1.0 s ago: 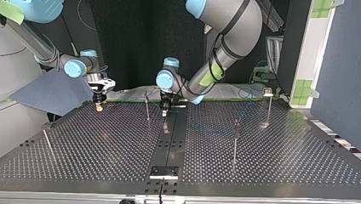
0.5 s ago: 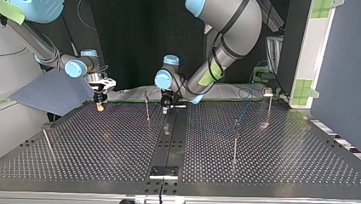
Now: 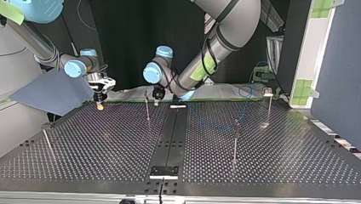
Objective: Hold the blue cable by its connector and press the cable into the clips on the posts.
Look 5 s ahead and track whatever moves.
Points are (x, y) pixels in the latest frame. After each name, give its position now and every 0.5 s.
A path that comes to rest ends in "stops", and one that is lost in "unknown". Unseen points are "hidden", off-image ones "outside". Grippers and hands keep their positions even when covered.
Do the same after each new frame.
robot's left gripper: (158, 102) (148, 94) (147, 90) (149, 90) (149, 92) (149, 91) (152, 89) (150, 86) (148, 84) (153, 82) (160, 76)

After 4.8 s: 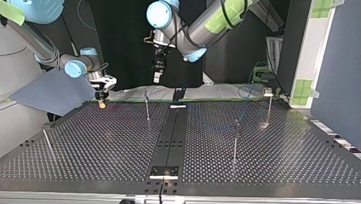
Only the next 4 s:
robot's left gripper: (157, 79) (164, 70) (171, 63) (181, 54) (191, 47) stops
robot's right gripper: (105, 103) (105, 102) (104, 100) (97, 106) (94, 109) stops

